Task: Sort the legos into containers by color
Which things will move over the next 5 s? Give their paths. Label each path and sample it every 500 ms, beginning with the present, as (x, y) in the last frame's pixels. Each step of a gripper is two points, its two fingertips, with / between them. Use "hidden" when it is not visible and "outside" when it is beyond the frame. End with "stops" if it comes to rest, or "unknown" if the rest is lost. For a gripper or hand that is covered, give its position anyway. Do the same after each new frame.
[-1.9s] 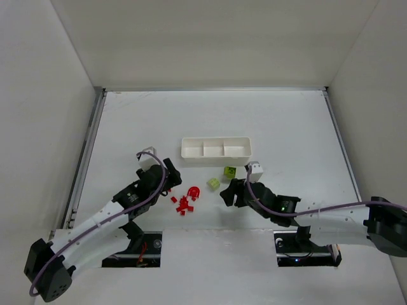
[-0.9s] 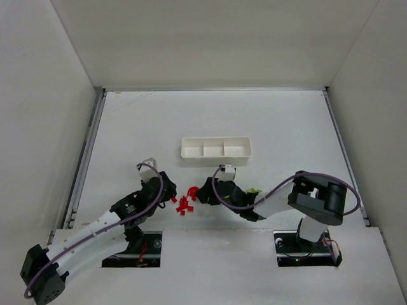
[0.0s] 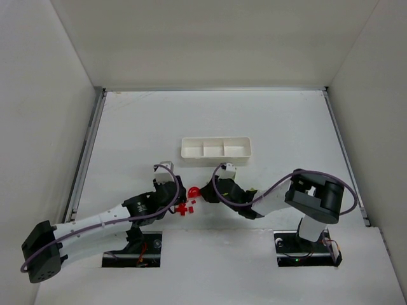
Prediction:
red arch lego: (194, 192) (206, 154) (213, 142) (202, 145) (196, 149) stops
red sloped lego: (185, 200) hidden hidden hidden hidden hidden hidden hidden hidden (187, 154) (187, 154)
robot's left gripper: (174, 190)/(184, 189) (173, 189)/(183, 189) (179, 193)/(191, 194) (178, 189)/(190, 190) (180, 192)/(191, 193) (179, 196)/(189, 198) (183, 196)/(187, 196) (182, 160)/(186, 159) (185, 150)/(194, 147) (171, 164)/(177, 163) (162, 185)/(168, 183)
robot's right gripper: (200, 190)/(200, 190) (209, 159)/(209, 159) (221, 141)/(221, 141) (203, 143)/(203, 143) (200, 144)/(206, 144) (207, 173)/(215, 172) (211, 186)/(218, 185) (214, 195)/(221, 194) (204, 212)/(213, 208) (189, 217)/(198, 212) (192, 206)/(195, 204)

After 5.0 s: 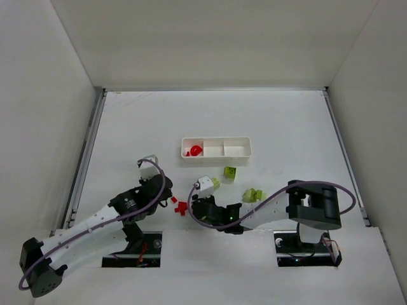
small red square lego: (182, 213) hidden hidden hidden hidden hidden hidden hidden hidden (189, 154) (189, 154)
robot's left gripper: (163, 186)/(169, 185) (176, 207)/(183, 208) (176, 214)/(187, 214) (180, 215)/(189, 215) (182, 211)/(186, 211) (190, 198)/(194, 197) (189, 155)/(193, 154) (183, 148)/(194, 144) (162, 175)/(171, 171) (159, 190)/(165, 187) (156, 198)/(165, 195)
robot's right gripper: (193, 205)/(196, 203) (198, 156)/(201, 156) (188, 149)/(198, 146) (199, 153)/(208, 152) (213, 164)/(222, 163) (225, 171)/(232, 171) (217, 192)/(224, 190) (196, 205)/(207, 200) (179, 214)/(191, 207) (177, 207)/(185, 203) (179, 204)/(184, 201)

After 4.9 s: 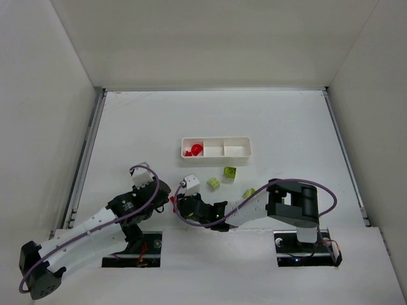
small red square lego: (176, 210) hidden hidden hidden (192, 151) (192, 151) (192, 151) hidden (192, 151) stops
robot's left gripper: (155, 197)/(164, 193) (161, 206)/(171, 204) (168, 209)/(179, 207) (172, 212)/(183, 210) (172, 210)/(181, 208) (174, 209)/(178, 208) (174, 193)/(177, 192) (183, 155)/(187, 153) (179, 163)/(185, 161) (172, 175)/(179, 173) (169, 179)/(178, 176)
robot's right gripper: (179, 204)/(184, 201) (185, 201)/(190, 198) (200, 157)/(205, 156) (188, 150)/(198, 148) (202, 166)/(209, 164) (204, 188)/(211, 185) (198, 200)/(207, 196) (198, 205)/(207, 201) (193, 207)/(201, 202) (191, 202)/(194, 200) (196, 201)/(198, 200)

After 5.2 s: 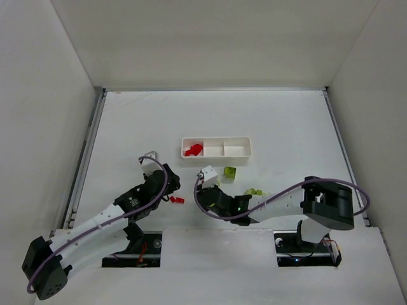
robot's left gripper: (169, 180)/(178, 177) (175, 185)/(184, 183) (186, 186)/(195, 185) (197, 183)/(207, 183) (201, 182)/(209, 182) (203, 180)/(207, 180) (192, 157)/(196, 156) (187, 146)/(192, 145) (185, 151)/(193, 149) (185, 172)/(193, 170) (190, 178)/(197, 176)
robot's right gripper: (197, 195)/(198, 194) (194, 146)/(195, 146) (193, 144)/(199, 143) (219, 145)/(224, 144) (228, 146)/(233, 145) (229, 144)/(235, 143) (235, 143)/(241, 143) (235, 143)/(241, 143) (228, 149)/(231, 149) (212, 180)/(224, 176) (212, 184)/(221, 181)

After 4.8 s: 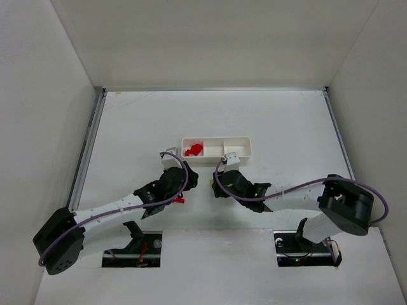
pale green lego: (216, 182) (214, 180) (207, 158) (201, 152) (198, 151) (195, 150) (194, 153) (197, 164) (199, 172) (200, 172) hidden
pale green lego: (216, 185) hidden (209, 152) (205, 152) (201, 152) (203, 151) (216, 149) (234, 144) hidden (214, 153) hidden
robot's left gripper: (190, 176)/(197, 174) (190, 177)/(198, 176) (190, 162)/(198, 156) (194, 156)/(197, 150) (194, 153)/(196, 148) (194, 152)/(195, 148) (191, 151)/(193, 148) (194, 169)/(199, 167) (196, 178)/(203, 177) (195, 177)/(202, 176) (206, 157)/(214, 156)
robot's right gripper: (213, 185)/(223, 182) (211, 180)/(217, 179) (213, 153)/(218, 154) (202, 152)/(205, 154) (200, 151)/(201, 154) (201, 151)/(202, 154) (213, 149)/(214, 152) (234, 143)/(239, 145) (217, 149)/(223, 149) (212, 146)/(221, 146) (232, 149)/(235, 150)

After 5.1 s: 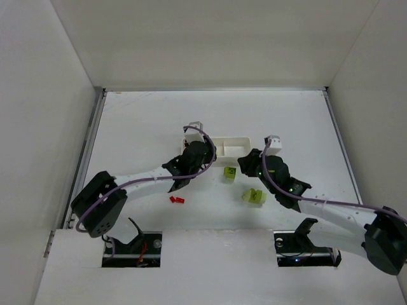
lime green lego block: (230, 173) (230, 173) (230, 173) hidden hidden hidden (228, 159) (221, 156) (212, 155) (210, 152) (207, 154)
robot's left gripper: (207, 148)/(215, 148) (209, 145)/(217, 145) (206, 145)/(217, 145) (200, 146)/(212, 145) (194, 158)/(205, 156) (193, 163)/(204, 161) (191, 167)/(201, 164) (193, 166)/(197, 159) (197, 161)/(199, 155) (198, 161)/(197, 152) (200, 158)/(198, 150)
robot's right gripper: (238, 159)/(244, 159) (234, 173)/(246, 172) (227, 173)/(243, 171) (222, 177)/(241, 172) (222, 177)/(237, 172) (224, 174)/(236, 171) (219, 166)/(231, 164) (215, 154)/(222, 156) (206, 154)/(211, 158) (206, 149)/(210, 153) (202, 152)/(206, 156)

